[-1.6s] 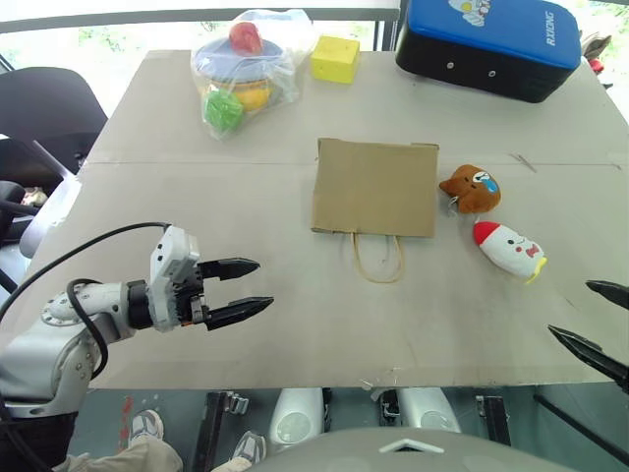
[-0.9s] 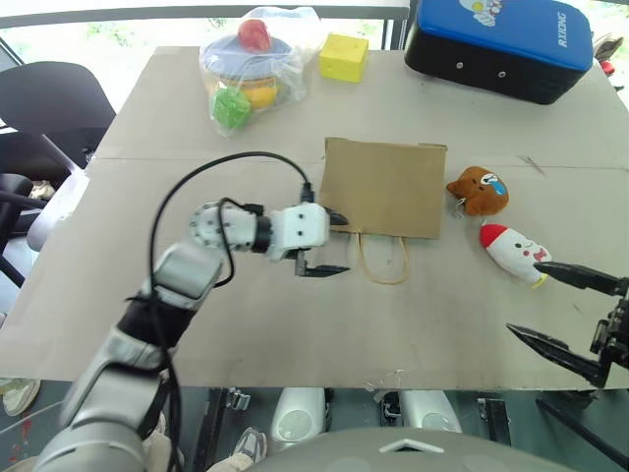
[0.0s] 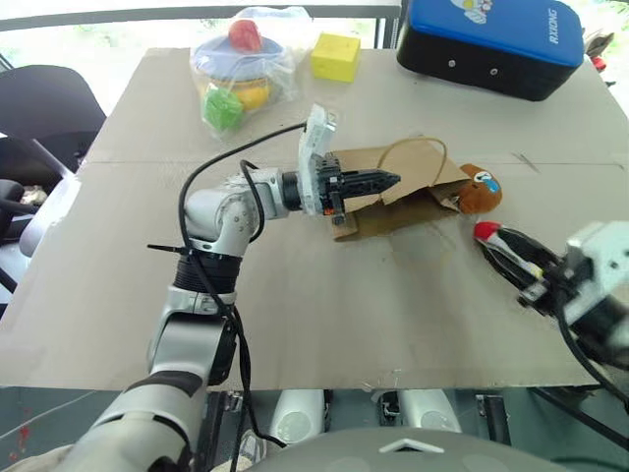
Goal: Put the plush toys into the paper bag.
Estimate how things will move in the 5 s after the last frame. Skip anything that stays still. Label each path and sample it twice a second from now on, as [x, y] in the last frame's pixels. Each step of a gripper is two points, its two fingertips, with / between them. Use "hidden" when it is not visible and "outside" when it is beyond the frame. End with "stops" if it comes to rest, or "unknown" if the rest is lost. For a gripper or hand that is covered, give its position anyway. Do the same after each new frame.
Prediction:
brown paper bag: [393, 191] [391, 190] [387, 188] [377, 184] [370, 177] [369, 170] [372, 170] [370, 166] [355, 165] [319, 194] [319, 197]
brown bear plush toy: [476, 190] [473, 189] [472, 188] [472, 188] [469, 187] [478, 160] [506, 95] [487, 62] [378, 165] [344, 194] [336, 197]
left gripper: [400, 177]/[400, 180] [402, 157]/[403, 160] [397, 141]/[399, 144] [370, 143]/[372, 146] [364, 137]/[366, 140] [364, 131]/[366, 134] [364, 130]/[366, 133] [361, 118]/[364, 121] [347, 89]/[350, 93] [356, 114]/[359, 118] [344, 129]/[346, 132]
right gripper: [496, 230]/[476, 241] [431, 213]/[412, 225] [379, 200]/[363, 211] [383, 200]/[369, 209] [454, 173]/[427, 197] [518, 147]/[490, 167] [529, 93]/[513, 104] [500, 59]/[491, 65] [390, 165]/[384, 177] [358, 180]/[357, 214] [417, 196]/[411, 231]

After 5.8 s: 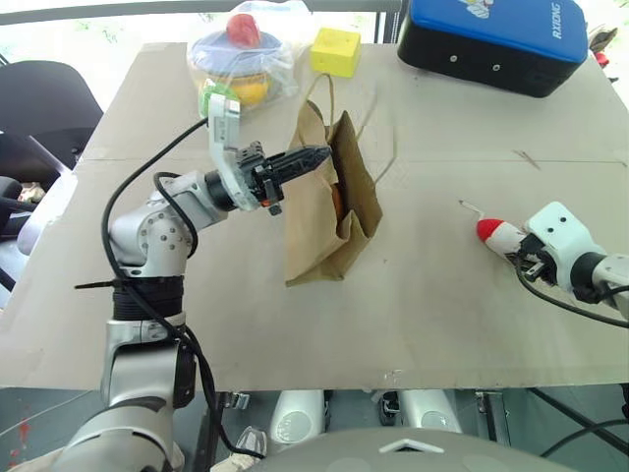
brown paper bag: [329, 202] [342, 198] [342, 202] [318, 201] [313, 201] [313, 201] [313, 201] [313, 201] [316, 202] [309, 204] [288, 210]
brown bear plush toy: [327, 204] [340, 198] [351, 197] [333, 203] [328, 205] [328, 206] [327, 207] [327, 207] [331, 209] [323, 212] hidden
white and red plush toy: [512, 245] [460, 128] [414, 151] [370, 191] [377, 207] [396, 219] [415, 230] [410, 232] [421, 238] [391, 169] [312, 220]
left gripper: [330, 148]/[331, 151] [341, 134]/[342, 138] [350, 121]/[352, 124] [351, 131]/[352, 134] [349, 138]/[350, 141] [346, 144]/[347, 147] [343, 149]/[344, 152] [342, 148]/[344, 151] [341, 152]/[342, 155] [332, 149]/[333, 152] [312, 162]/[313, 165]
right gripper: [515, 239]/[505, 256] [476, 128]/[463, 147] [428, 141]/[420, 148] [365, 172]/[360, 178] [373, 196]/[368, 202] [399, 219]/[395, 226] [426, 243]/[422, 249] [425, 227]/[415, 237] [439, 233]/[432, 241] [416, 162]/[406, 173] [318, 205]/[316, 214]

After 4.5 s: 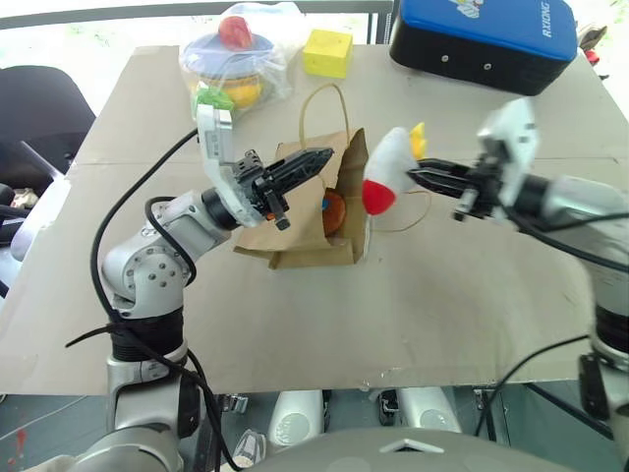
brown paper bag: [309, 204] [288, 210] [279, 213] [269, 215] [265, 216] [270, 213] [293, 195] [319, 197] [322, 179] [336, 147] [364, 172]
brown bear plush toy: [323, 212] hidden hidden hidden hidden hidden hidden hidden [336, 197] [348, 175] [374, 200]
white and red plush toy: [391, 169] [312, 220] [318, 235] [324, 250] [326, 256] [324, 246] [320, 195] [327, 175] [335, 155] [350, 130] [389, 161]
left gripper: [332, 149]/[333, 152] [312, 162]/[313, 165] [306, 170]/[307, 173] [301, 179]/[302, 182] [299, 181]/[300, 184] [297, 176]/[298, 179] [285, 144]/[288, 147] [296, 138]/[299, 141] [260, 118]/[264, 121] [264, 78]/[268, 81] [325, 124]/[328, 128]
right gripper: [416, 162]/[406, 173] [318, 205]/[316, 214] [350, 221]/[341, 236] [381, 236]/[367, 257] [379, 252]/[366, 267] [357, 245]/[353, 249] [357, 161]/[353, 166] [371, 135]/[367, 140] [417, 119]/[413, 124] [444, 84]/[440, 88] [401, 140]/[396, 145]

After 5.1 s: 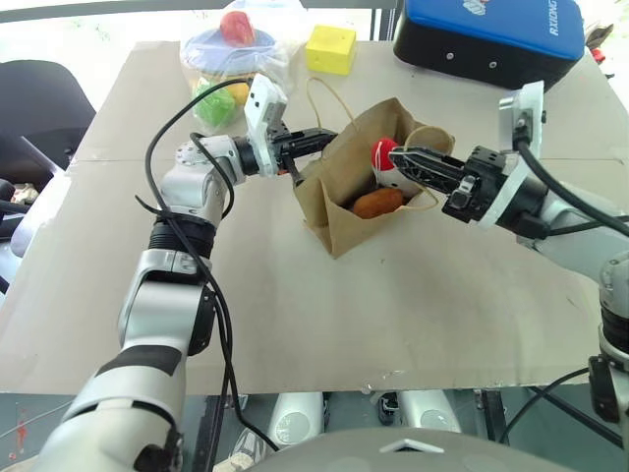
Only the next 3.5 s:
brown paper bag: [369, 178] [366, 179] [370, 178] [375, 178] [379, 177] [385, 175] [409, 196] [410, 203]
white and red plush toy: [395, 167] [391, 160] [394, 161] [397, 162] [399, 161] [401, 154] [431, 186] [442, 211]
left gripper: [334, 133]/[337, 137] [300, 128]/[315, 152] [302, 186]/[322, 220] [309, 202]/[331, 241] [322, 198]/[352, 234] [337, 192]/[350, 202] [354, 196]/[361, 200] [352, 192]/[357, 230]
right gripper: [393, 150]/[388, 155] [424, 123]/[391, 157] [416, 116]/[382, 155] [469, 142]/[438, 199] [492, 210]/[468, 278] [486, 218]/[460, 281] [484, 236]/[451, 289] [486, 235]/[448, 285]

